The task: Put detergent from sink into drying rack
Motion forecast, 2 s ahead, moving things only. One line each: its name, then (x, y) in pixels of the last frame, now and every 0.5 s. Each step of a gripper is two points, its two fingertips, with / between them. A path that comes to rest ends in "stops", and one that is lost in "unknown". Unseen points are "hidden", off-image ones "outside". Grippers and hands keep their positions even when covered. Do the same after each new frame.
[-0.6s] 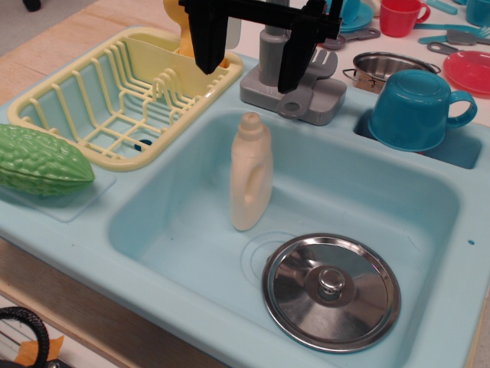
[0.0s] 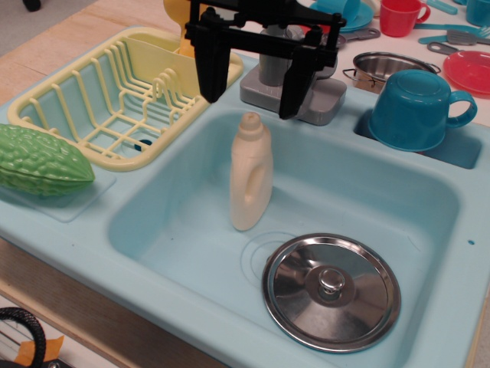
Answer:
cream detergent bottle: (251, 175) (251, 175) (251, 176) (209, 146) (166, 116)
black gripper: (211, 101)/(287, 117) (211, 150)/(280, 159) (223, 169)/(269, 172) outside outside

